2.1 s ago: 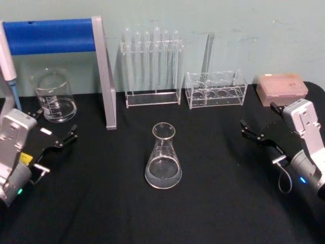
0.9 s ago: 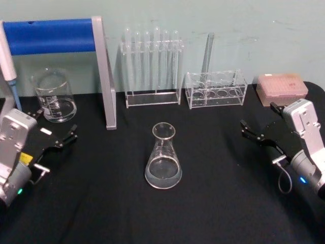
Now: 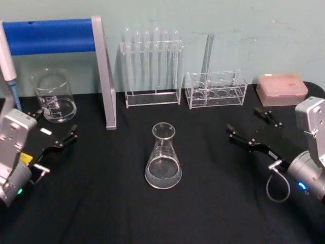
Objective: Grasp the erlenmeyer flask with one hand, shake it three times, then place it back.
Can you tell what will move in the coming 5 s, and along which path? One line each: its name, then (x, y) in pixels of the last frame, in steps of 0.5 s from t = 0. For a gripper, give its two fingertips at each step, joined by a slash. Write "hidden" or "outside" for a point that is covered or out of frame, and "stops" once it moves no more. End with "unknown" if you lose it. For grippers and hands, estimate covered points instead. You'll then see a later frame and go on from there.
glass erlenmeyer flask: (164, 157) (164, 157) (164, 157) (164, 157) (164, 157) (164, 157) (164, 157) (164, 156) (168, 148) (171, 141) (173, 131)
robot's right gripper: (230, 126)/(257, 110) (200, 146)/(222, 125) (178, 155)/(197, 130) (163, 151)/(182, 127) (155, 147)/(173, 124) (151, 147)/(169, 124) (150, 147)/(169, 124) (152, 144)/(167, 126) (155, 140)/(164, 130) (161, 128)/(171, 117) (168, 99)/(179, 89)

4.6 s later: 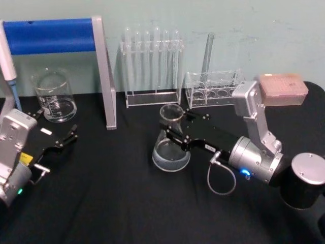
glass erlenmeyer flask: (172, 139) (174, 129) (176, 119) (164, 123) (133, 149) (125, 159) (154, 133) (188, 111) (222, 92) (194, 104) (147, 132)
robot's right gripper: (163, 121)/(173, 111) (168, 95)/(180, 85) (171, 91)/(183, 81) (161, 100)/(172, 89) (121, 131)/(131, 118) (106, 147)/(116, 132) (141, 115)/(152, 104) (189, 82)/(202, 75) (217, 72)/(231, 65) (186, 81)/(199, 73) (135, 113)/(147, 102)

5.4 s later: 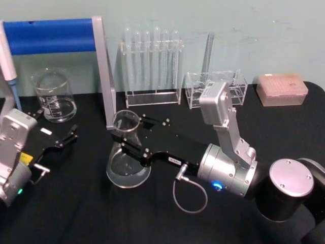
glass erlenmeyer flask: (128, 150) (138, 142) (170, 116) (209, 94) (228, 87) (205, 97) (162, 120) (138, 143) (131, 151) (152, 131) (190, 105)
robot's right gripper: (116, 131)/(127, 118) (122, 126)/(133, 113) (160, 94)/(172, 84) (206, 71)/(220, 65) (232, 64)/(246, 58) (203, 73)/(216, 67) (153, 98)/(165, 88) (124, 125)/(134, 112) (112, 139)/(122, 125) (138, 112)/(150, 101) (184, 82)/(196, 73)

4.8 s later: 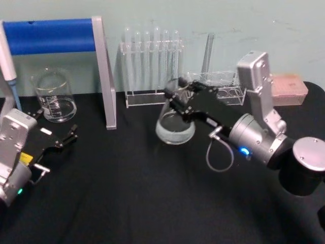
glass erlenmeyer flask: (176, 112) (212, 93) (220, 91) (203, 99) (181, 113) (172, 124) (166, 142) (162, 155) (160, 164) (159, 169) (159, 171)
robot's right gripper: (166, 91)/(178, 82) (206, 73)/(219, 66) (217, 69)/(231, 63) (195, 79)/(208, 71) (172, 93)/(184, 84) (164, 105)/(175, 95) (156, 126)/(166, 115) (153, 137)/(163, 126) (152, 146)/(162, 135) (152, 152)/(161, 140) (151, 154)/(160, 143)

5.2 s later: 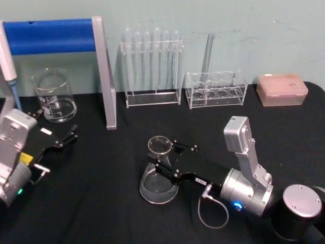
robot's right gripper: (151, 154)/(160, 143) (149, 156)/(162, 140) (146, 161)/(166, 136) (151, 165)/(170, 140) (172, 175)/(189, 147) (208, 135)/(232, 116) (212, 121)/(239, 103) (207, 124)/(233, 107) stops

